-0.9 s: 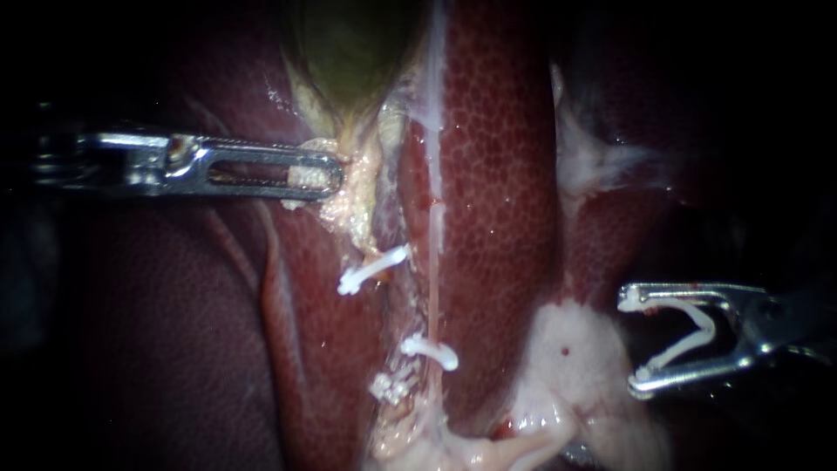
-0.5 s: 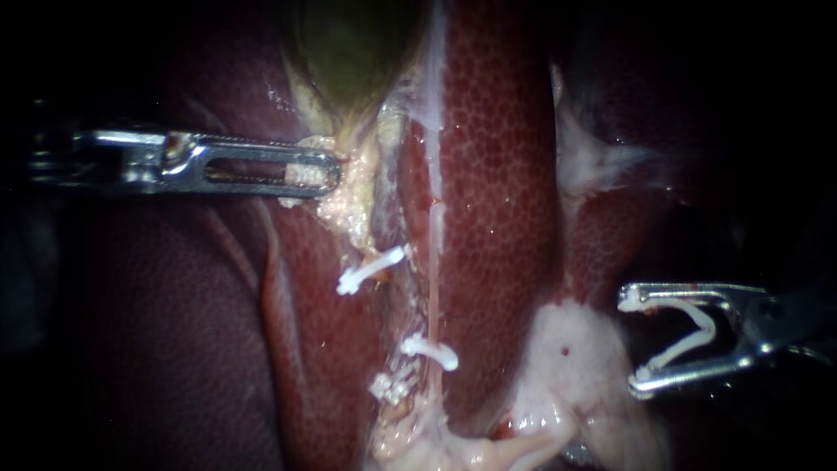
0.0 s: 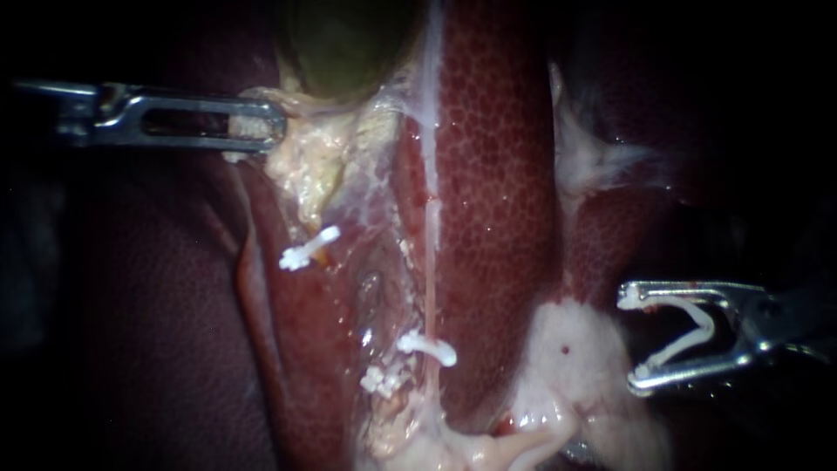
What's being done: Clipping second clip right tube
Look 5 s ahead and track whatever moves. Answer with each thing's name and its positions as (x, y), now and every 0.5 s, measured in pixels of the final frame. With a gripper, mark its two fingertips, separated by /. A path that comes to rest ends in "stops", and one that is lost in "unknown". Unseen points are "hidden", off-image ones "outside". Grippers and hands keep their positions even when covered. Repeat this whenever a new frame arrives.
white surgical clip: (672, 332) (671, 331) (606, 331) (531, 336) (471, 339) (443, 328) (430, 331) (416, 335) stops
white surgical clip: (309, 249) (280, 229) stops
left gripper: (285, 120)/(281, 132) (250, 97)/(246, 109) stops
right gripper: (619, 290)/(629, 386) (619, 289)/(628, 385) (561, 293)/(564, 381) (492, 302)/(488, 383) (437, 308)/(433, 380) (407, 301)/(410, 365) (395, 306)/(393, 367) (384, 312)/(377, 369) (378, 319)/(372, 363) (376, 328)/(374, 352) (375, 334)/(375, 345)

